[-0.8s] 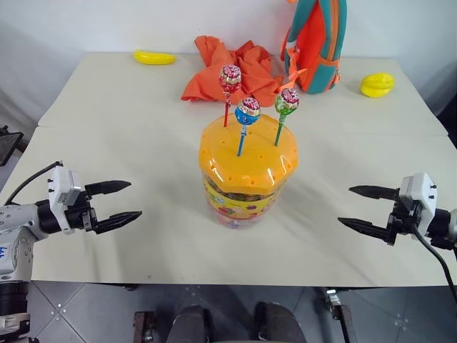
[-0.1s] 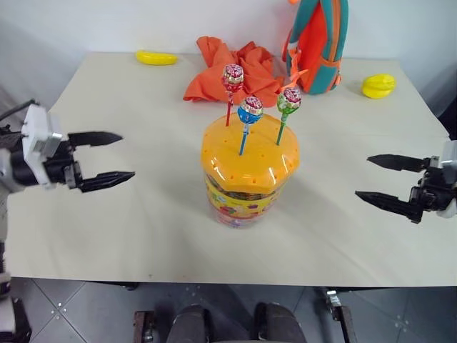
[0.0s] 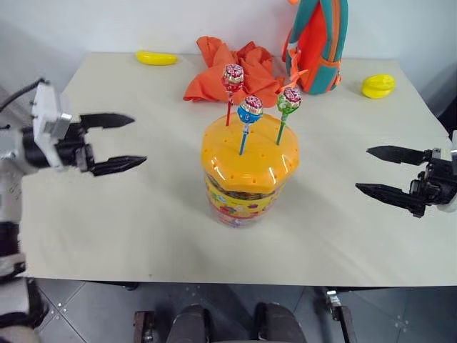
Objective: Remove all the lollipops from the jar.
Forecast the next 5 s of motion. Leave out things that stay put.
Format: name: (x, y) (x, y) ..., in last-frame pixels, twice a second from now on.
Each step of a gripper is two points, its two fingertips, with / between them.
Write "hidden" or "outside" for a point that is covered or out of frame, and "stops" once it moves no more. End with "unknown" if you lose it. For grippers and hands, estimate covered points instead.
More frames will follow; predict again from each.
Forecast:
red lollipop: (231, 91) (232, 90) (233, 90) (234, 80) (217, 42) (154, 92) (111, 181) (86, 192) (76, 195) hidden hidden
blue lollipop: (248, 121) (249, 121) (250, 121) (243, 119) (240, 116) (241, 115) (246, 114) (245, 114) (244, 114) (243, 114) (217, 104)
left gripper: (135, 120)/(148, 158) (182, 103)/(189, 143) (229, 87)/(230, 129) (240, 87)/(242, 103) (223, 55)/(226, 61) (159, 101)/(161, 105) (114, 186)/(116, 189) (107, 161)/(126, 172) (159, 118)/(171, 151) (231, 115)/(225, 154) (227, 118)/(218, 145)
right gripper: (366, 150)/(355, 184) (367, 143)/(355, 181) (368, 136)/(356, 178) (374, 132)/(360, 175) (377, 127)/(363, 171) (359, 135)/(354, 181) (338, 141)/(339, 186) (340, 137)/(339, 182) (350, 130)/(348, 176) (362, 129)/(356, 176) (364, 127)/(358, 175)

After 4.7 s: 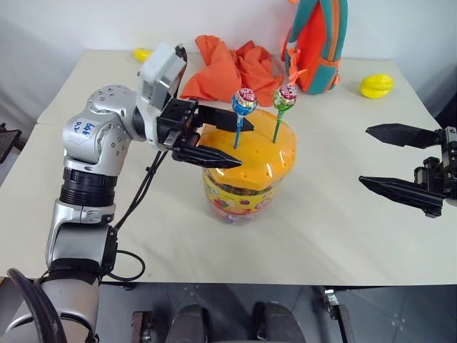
red lollipop: hidden hidden (76, 197) (77, 196) (76, 196) (76, 196) (73, 197) (69, 198) (70, 198) (67, 200) (64, 201)
blue lollipop: (242, 114) (200, 96) (158, 79) (125, 140) (115, 175) (110, 195) (107, 196) (105, 197) (105, 197) (102, 199) (100, 200)
green lollipop: (283, 110) (286, 110) (289, 109) (291, 110) (288, 110) (287, 109) (284, 109) (292, 100) (343, 54) (369, 132) (365, 180)
left gripper: (254, 128)/(242, 164) (208, 112)/(202, 133) (162, 96)/(163, 102) (131, 132)/(138, 139) (127, 135)/(144, 149) (141, 111)/(159, 135) (146, 115)/(143, 162) (147, 117)/(143, 166) (152, 115)/(147, 161) (150, 124)/(148, 165) (149, 134)/(152, 167)
right gripper: (366, 130)/(358, 178) (364, 125)/(357, 172) (362, 120)/(356, 167) (356, 115)/(348, 160) (351, 111)/(339, 154) (339, 115)/(326, 153) (284, 107)/(276, 146) (275, 103)/(273, 124) (327, 58)/(325, 67) (361, 134)/(359, 136) (366, 172)/(356, 180)

